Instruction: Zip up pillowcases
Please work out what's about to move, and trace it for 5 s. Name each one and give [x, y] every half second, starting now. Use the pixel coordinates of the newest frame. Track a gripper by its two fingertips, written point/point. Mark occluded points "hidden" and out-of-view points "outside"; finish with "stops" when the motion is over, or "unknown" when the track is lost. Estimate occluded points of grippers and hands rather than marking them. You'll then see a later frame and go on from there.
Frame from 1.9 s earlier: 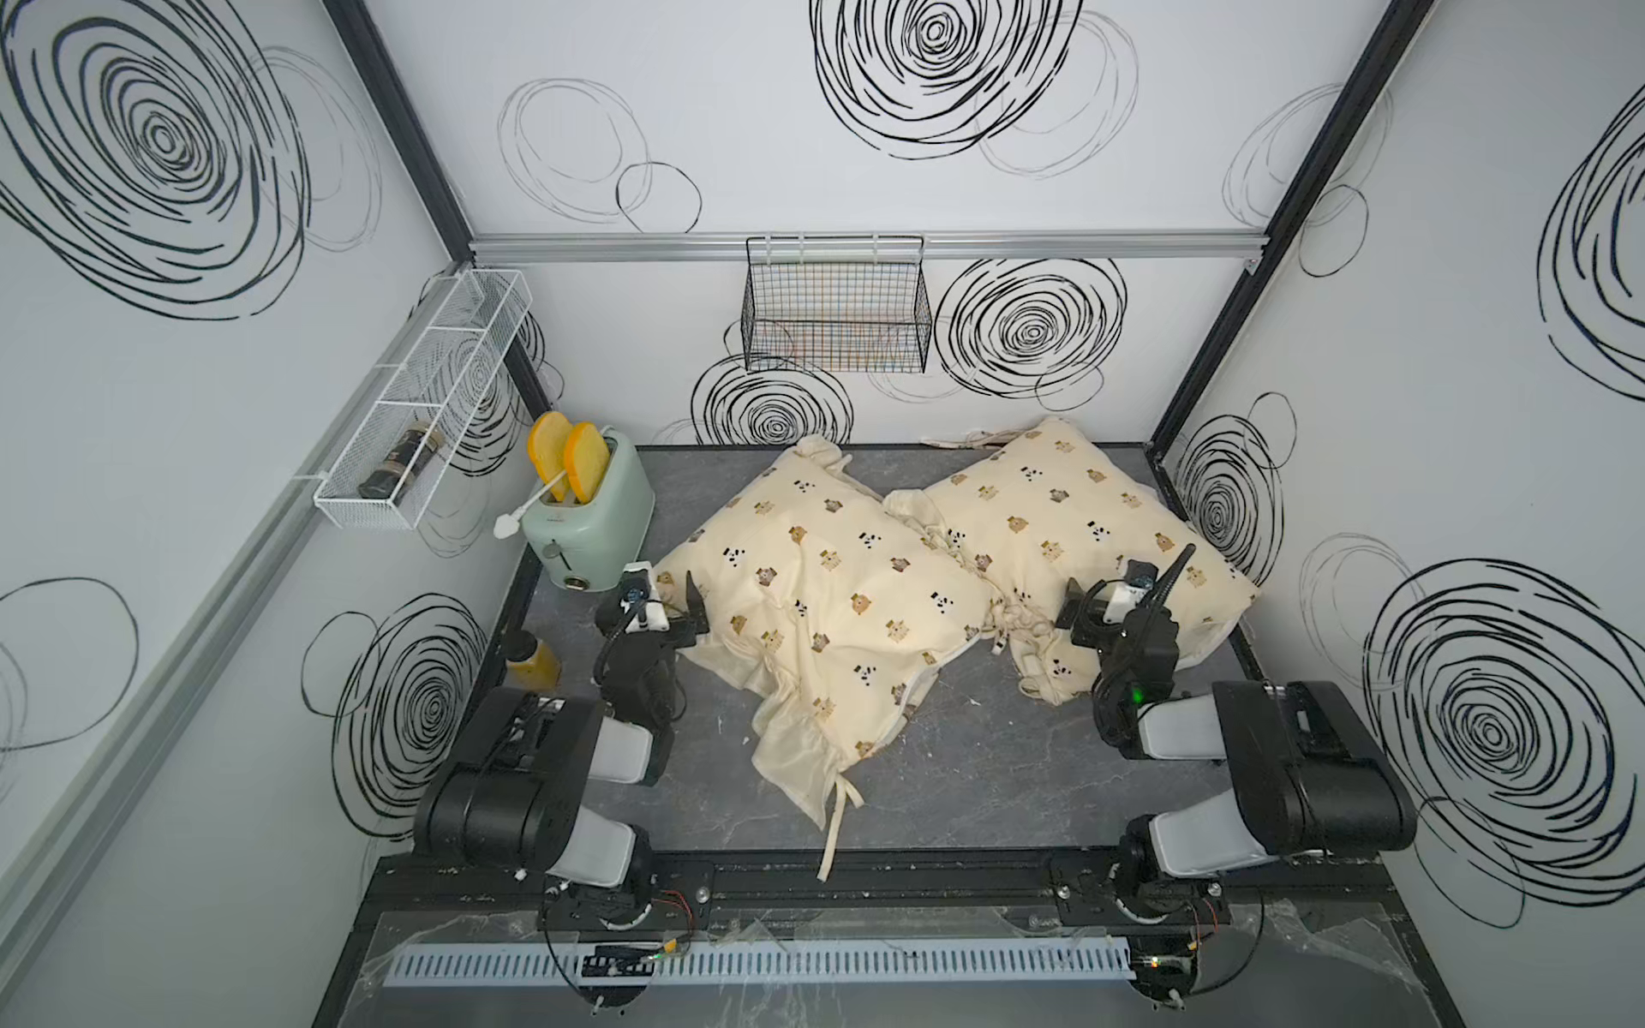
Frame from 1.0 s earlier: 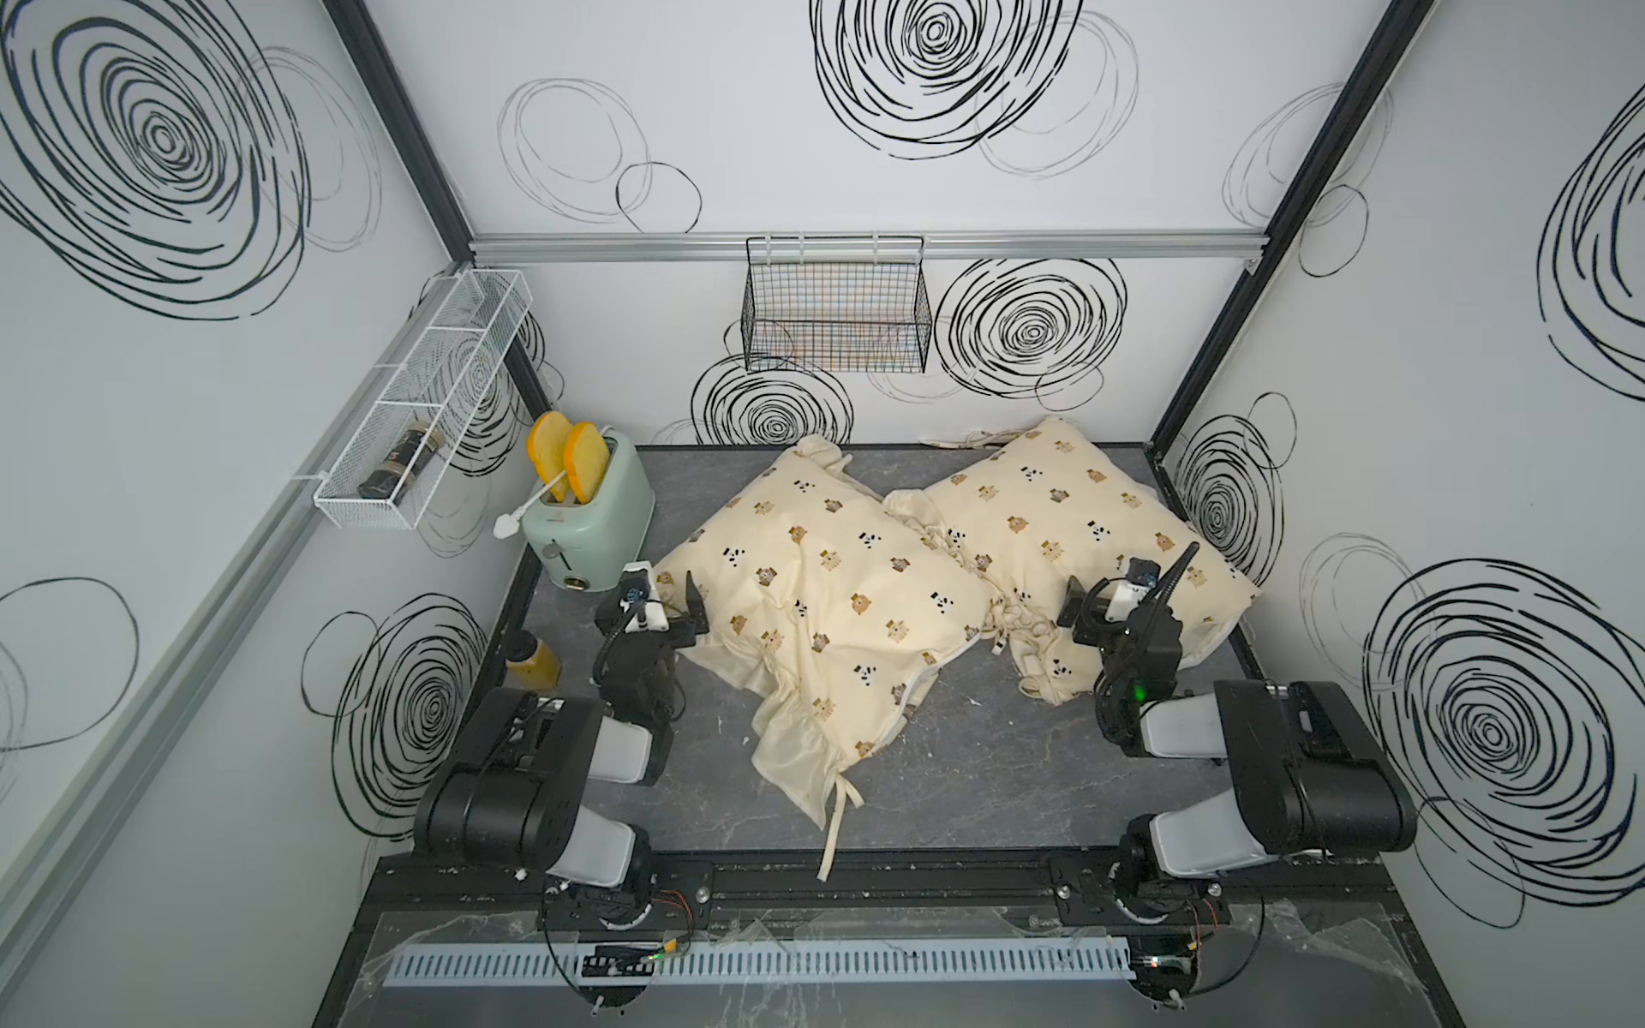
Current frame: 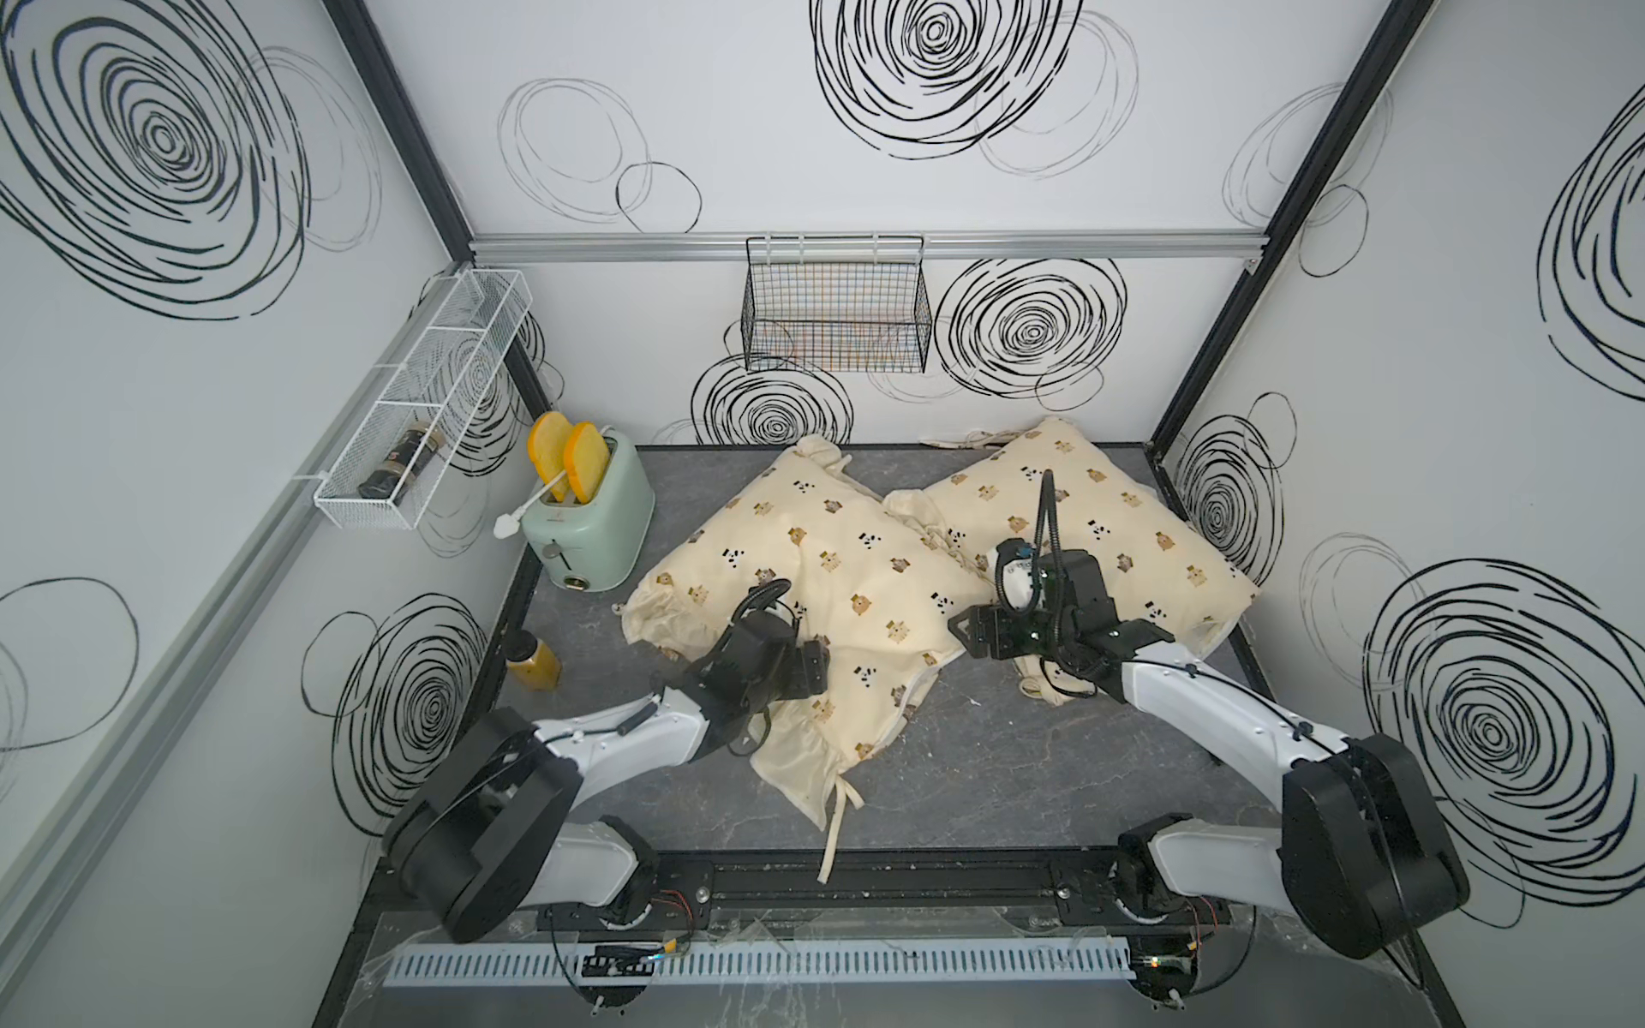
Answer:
cream bear-print pillow: [815, 607] [805, 565] [805, 578] [803, 578] [790, 582] [785, 585] stops
robot's left gripper: [780, 659]/[827, 654] [761, 612]/[806, 599] [748, 616]/[808, 613] [858, 530]/[906, 536] [845, 576]/[890, 592] [882, 517]/[933, 546] [815, 606]/[875, 620] [830, 618]/[883, 618] [759, 622]/[805, 611] [748, 618]/[792, 608] [767, 563]/[831, 561]
robot's right gripper: [949, 624]/[990, 618] [936, 646]/[979, 639] [976, 619]/[1006, 629] [988, 620]/[999, 629] [991, 633]/[1003, 642] [1004, 644]/[1020, 657] [1004, 644]/[1022, 657] [970, 632]/[985, 648] [970, 579]/[986, 588] [926, 616]/[949, 625] [933, 597]/[936, 599]

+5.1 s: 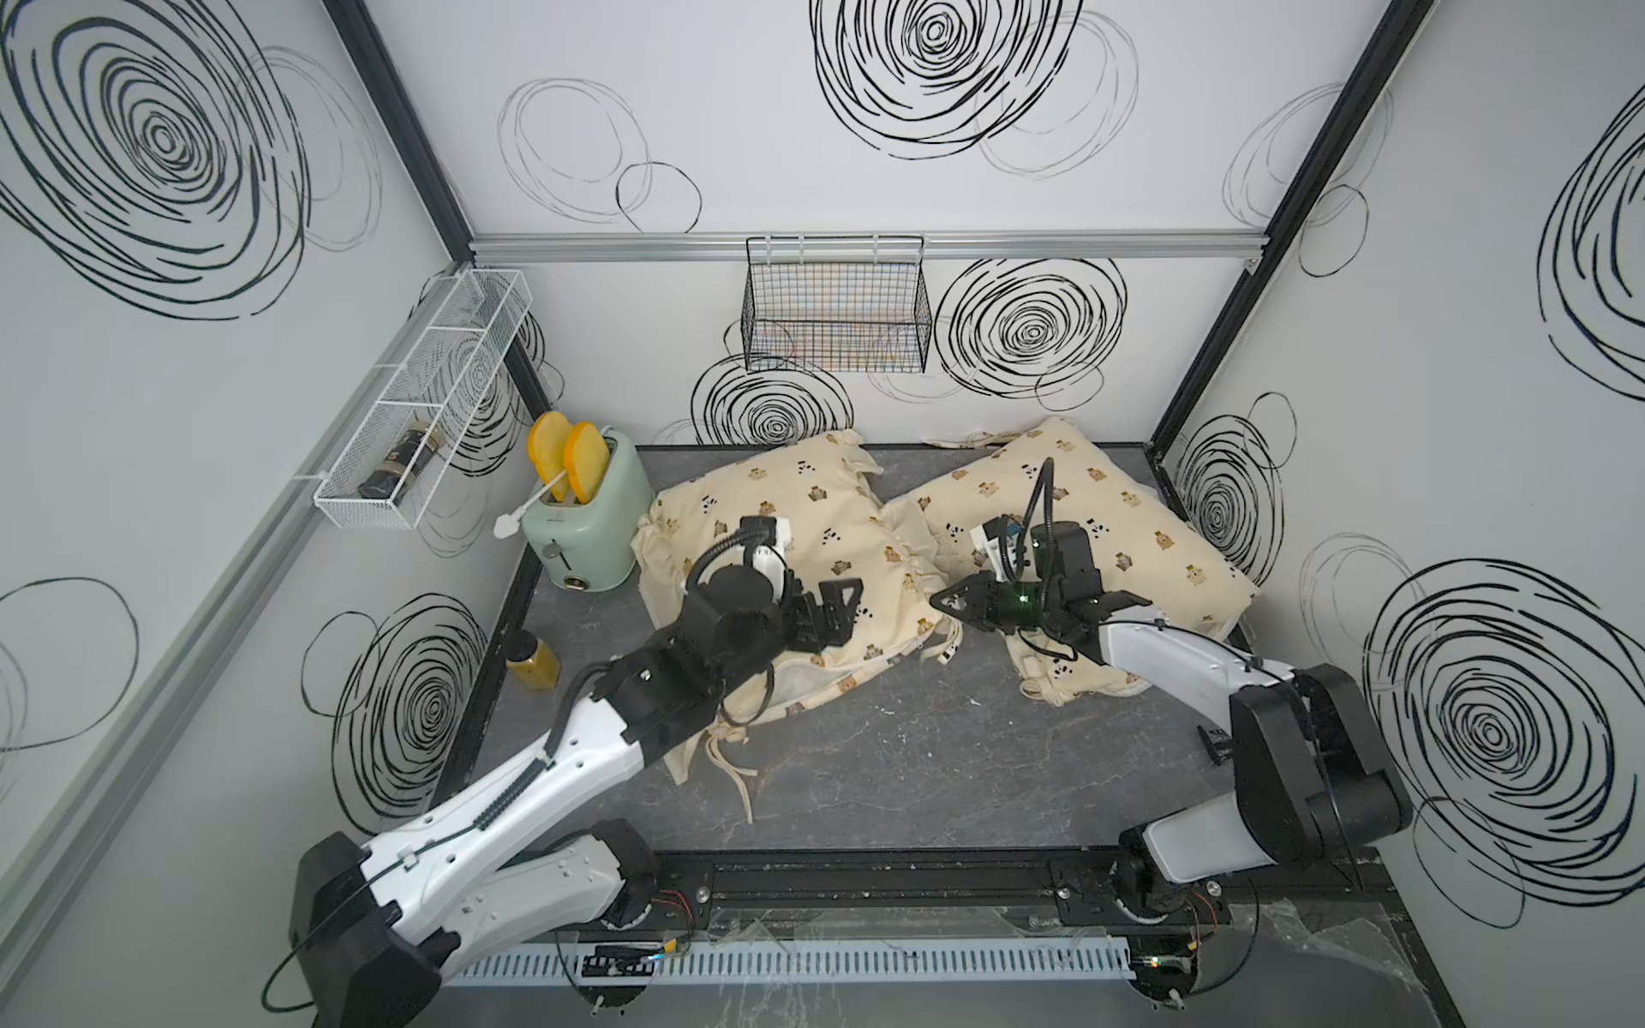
robot's left gripper: [804, 586]/[860, 586] [888, 722]/[905, 712] [897, 718]/[904, 709] [892, 710]/[901, 696] [899, 699]/[906, 688] stops
robot's right gripper: [931, 602]/[934, 603] [925, 645]/[928, 648] [921, 652]/[923, 654] stops

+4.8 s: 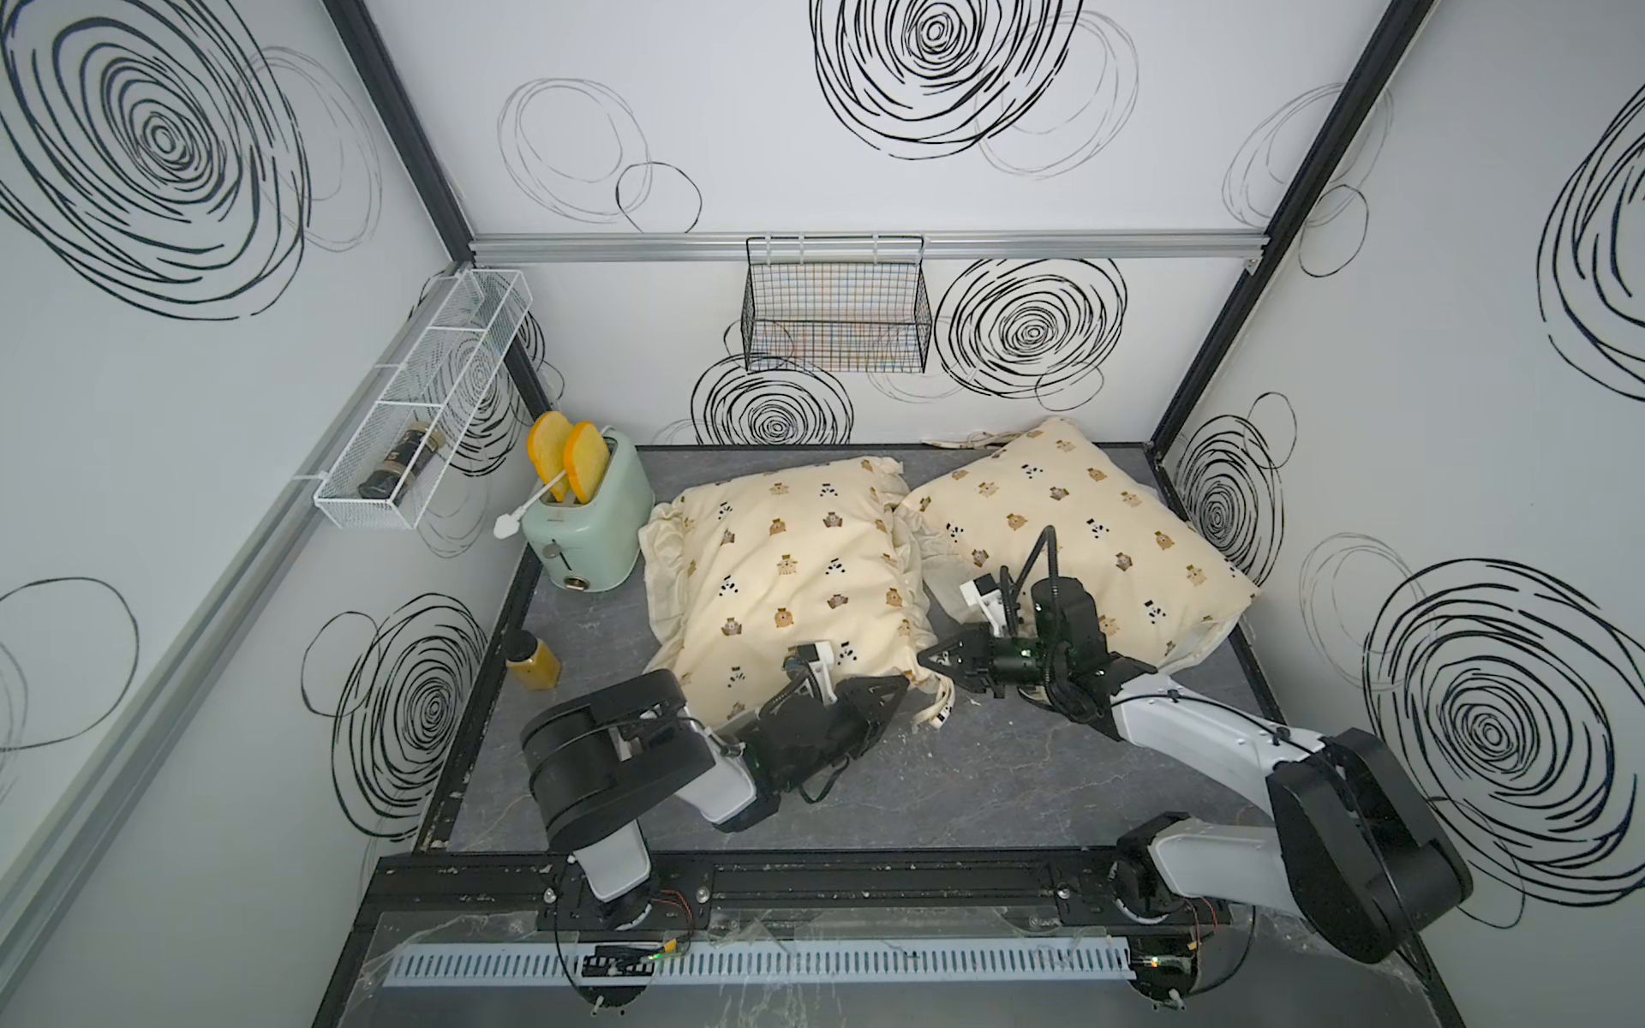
cream bear-print pillow: [779, 594] [779, 594] [779, 594] [779, 594] [782, 591] [793, 584] [804, 576] [809, 572] [810, 571] [809, 576] [807, 585]
robot's left gripper: [904, 688]/[907, 681] [899, 689]/[899, 688] [885, 698]/[885, 697] [850, 704]/[851, 704] [801, 686]/[802, 685] [761, 703]/[761, 702] [759, 703]/[759, 703] [756, 694]/[756, 694] [760, 703]/[760, 702] [762, 707]/[762, 706] [734, 713]/[784, 689]
robot's right gripper: [917, 660]/[919, 662] [916, 660]/[918, 663] [917, 661]/[919, 664] [930, 651]/[931, 653] [944, 640]/[946, 643] [968, 623]/[970, 626] [987, 610]/[988, 613] [996, 588]/[998, 591] [998, 579]/[1000, 582] [1003, 574]/[1005, 577] [927, 606]/[930, 608]

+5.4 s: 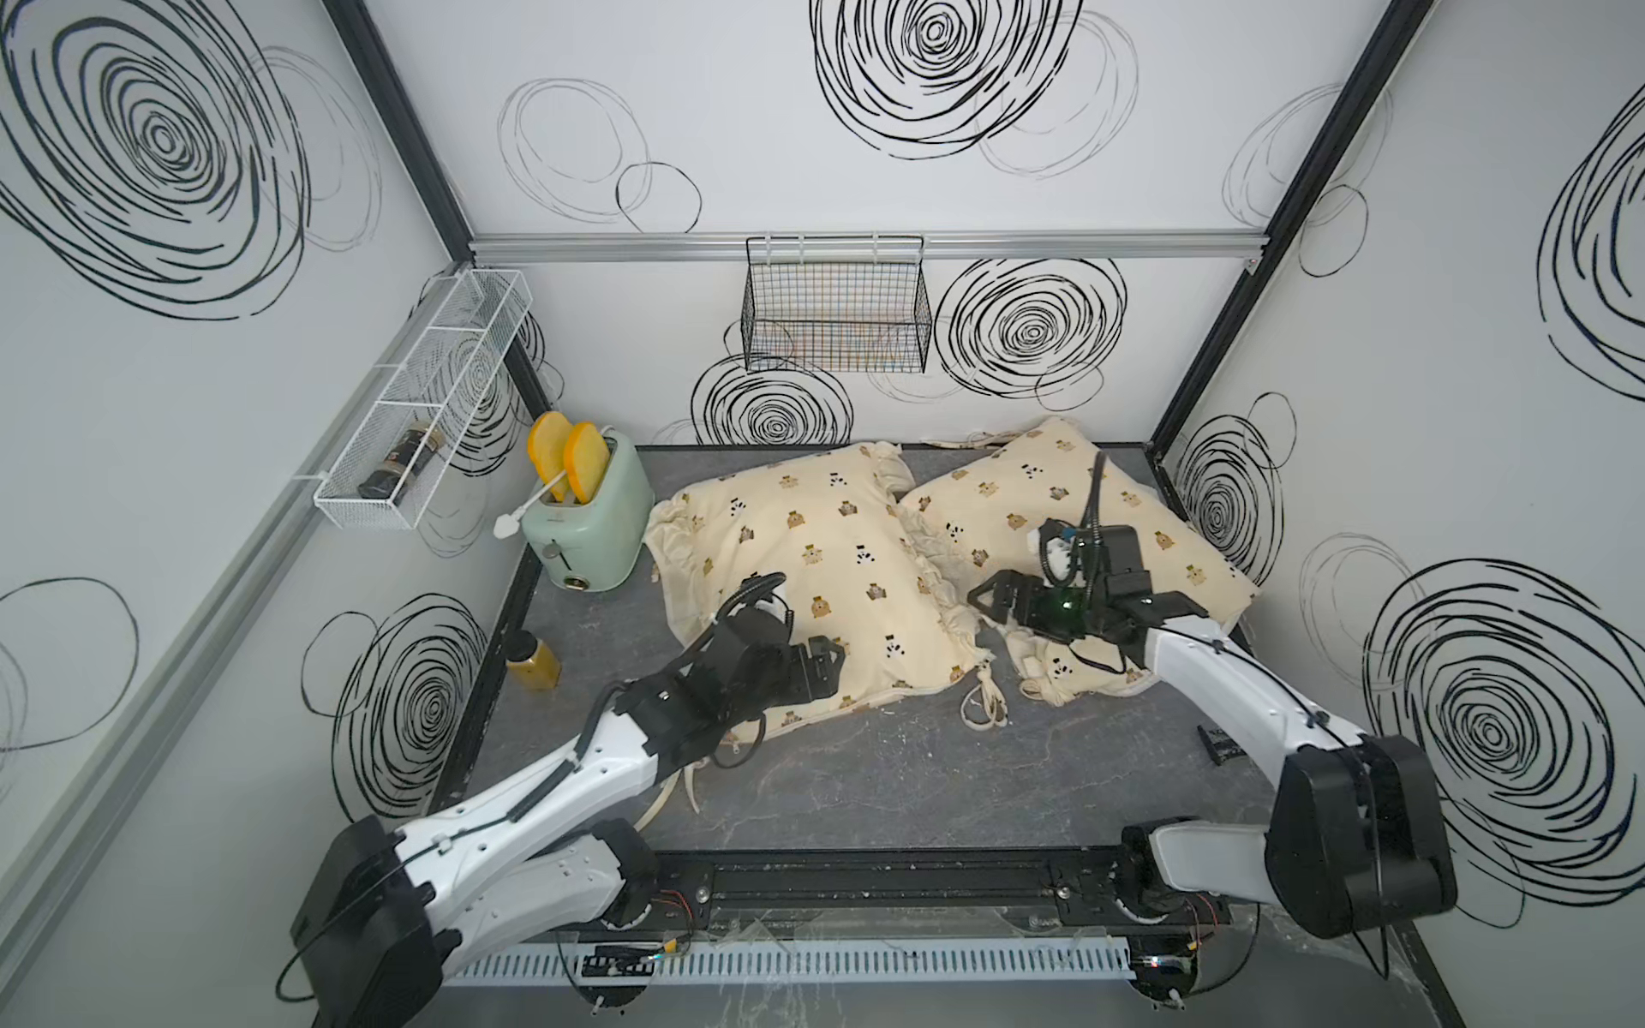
cream bear-print pillow: [1074, 550] [1052, 561] [1029, 572] [1016, 578] [1017, 578] [1018, 577] [1018, 575] stops
robot's left gripper: [788, 660]/[842, 653] [827, 626]/[868, 626] [777, 631]/[808, 631] [921, 652]/[931, 654] [975, 720]/[1002, 711] [975, 722]/[1008, 703] [975, 700]/[976, 699] [959, 698]/[1001, 676] [968, 689]/[969, 688] [991, 641]/[993, 640] [991, 651]/[993, 651]
robot's right gripper: [968, 597]/[1013, 613] [1086, 559]/[1129, 581] [1011, 600]/[1045, 612] [1003, 585]/[1051, 604] [1023, 590]/[1060, 606] [1020, 601]/[1056, 616] [1013, 627]/[1040, 639] [1006, 641]/[1033, 652] [1008, 659]/[1032, 668] [992, 686]/[1005, 689] [1010, 636]/[1023, 641]

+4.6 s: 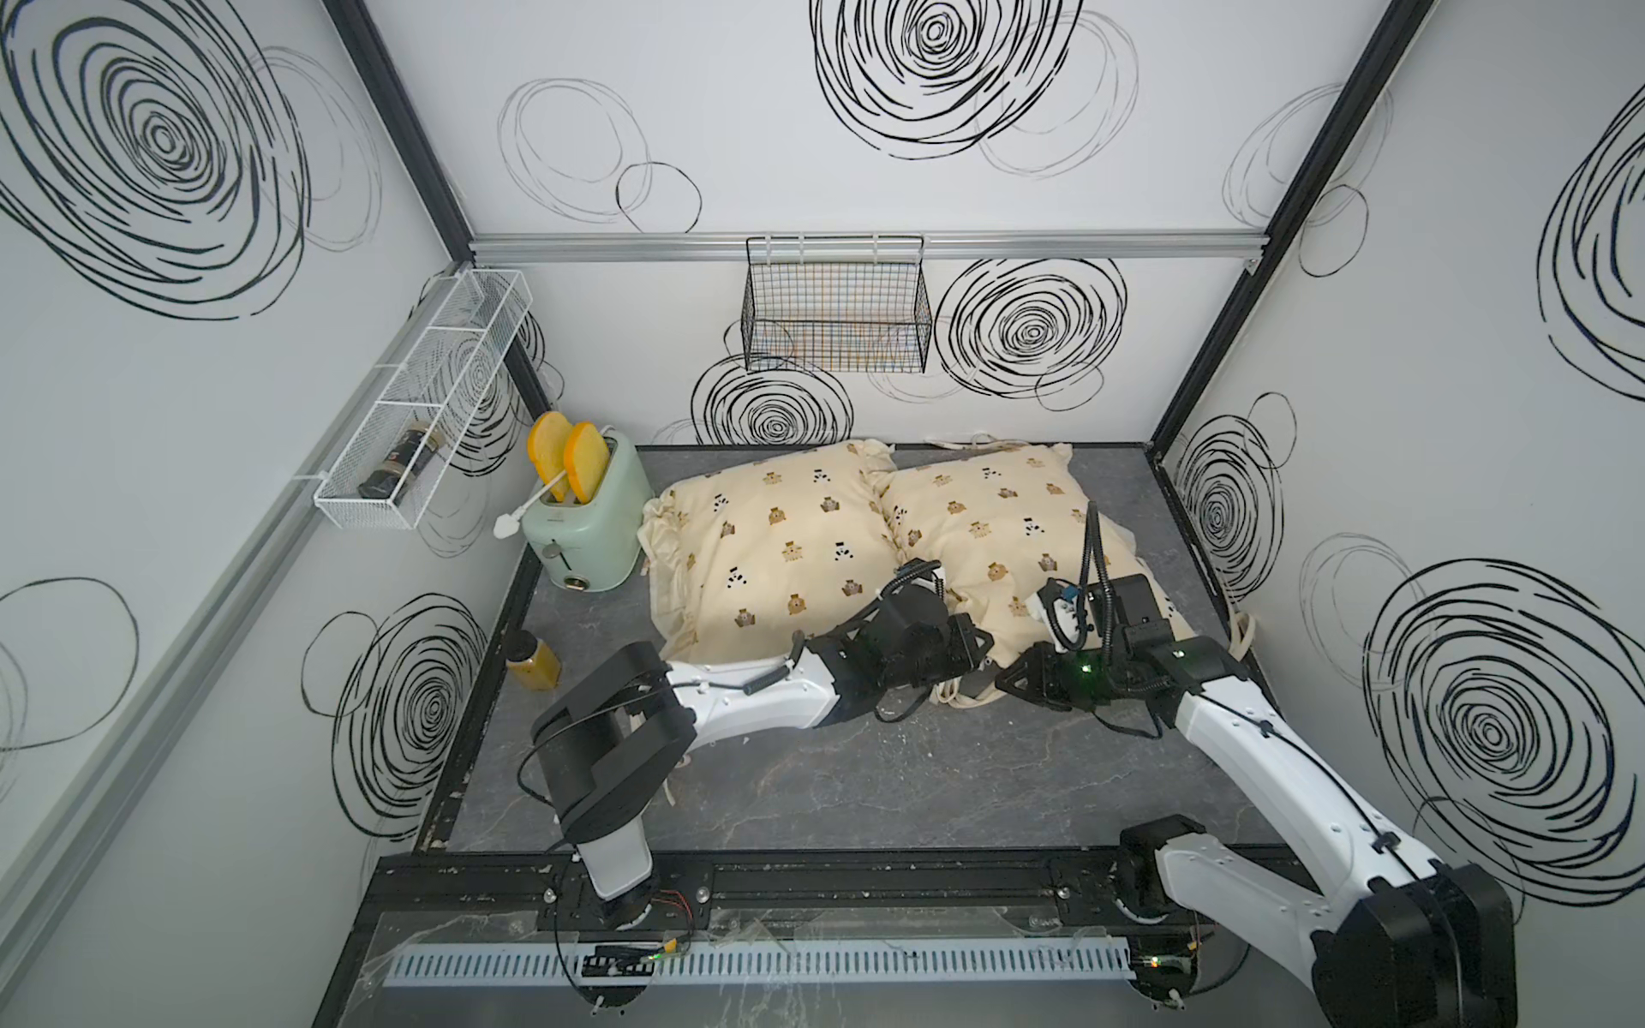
robot's right gripper: [997, 682]/[1005, 684] [1011, 637]/[1023, 642] [1006, 669]/[1012, 671] [995, 649]/[1003, 654] [993, 644]/[1001, 649] [995, 644]/[1001, 648] [997, 647]/[998, 648] [1000, 653]/[1001, 654] [1001, 655]/[1002, 656] [1002, 657]/[1003, 658] [1007, 642]/[1010, 644]

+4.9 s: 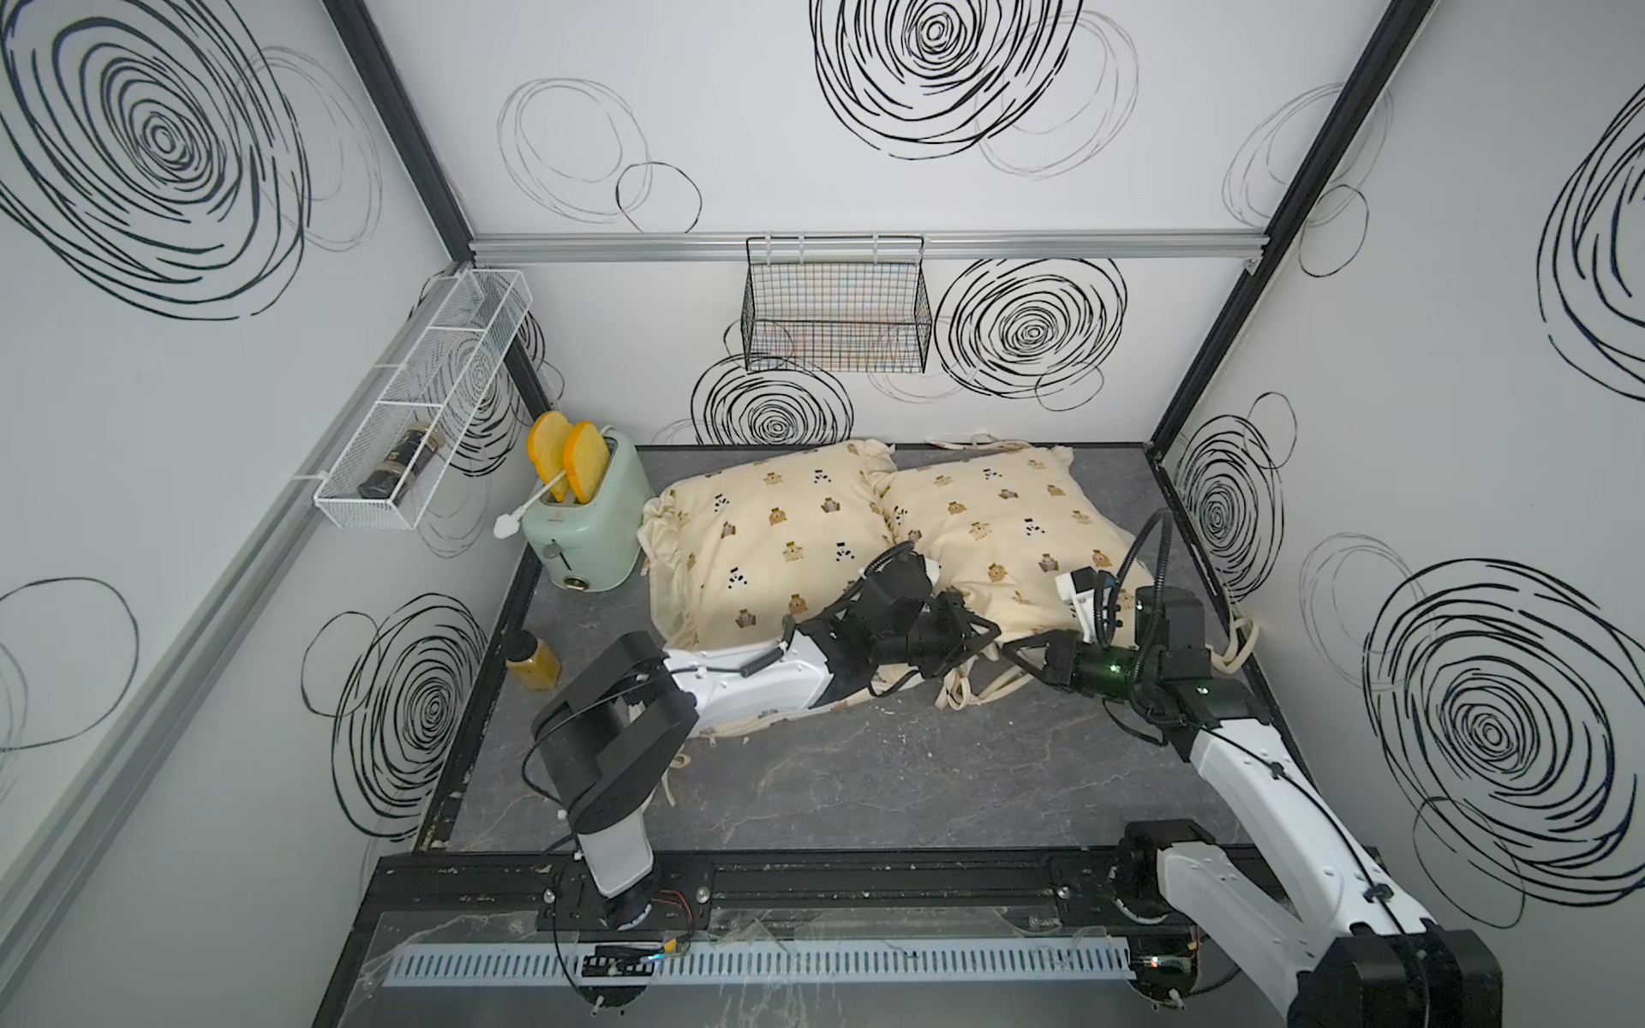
cream bear-print pillow: [1023, 558] [1019, 554] [1018, 553] [1018, 553] [1018, 553] [1018, 553] [1016, 553] [1009, 550] [997, 546] stops
robot's left gripper: [995, 631]/[996, 629] [979, 612]/[981, 611] [986, 610]/[988, 608] [987, 611]/[988, 610] [988, 612]/[990, 611] [989, 612]/[990, 610] [977, 612]/[978, 611] [960, 610]/[961, 609] [915, 581]/[915, 580] [884, 564]/[885, 562] [869, 569]/[870, 568]
robot's right gripper: [1006, 648]/[1007, 649] [1014, 632]/[1020, 636] [991, 643]/[996, 647] [989, 633]/[995, 638] [988, 628]/[992, 631] [996, 628]/[997, 628] [1008, 636]/[1008, 636] [1017, 642]/[1017, 642] [1035, 647]/[1035, 648] [1066, 654]/[1067, 655] [1090, 653]/[1090, 654]

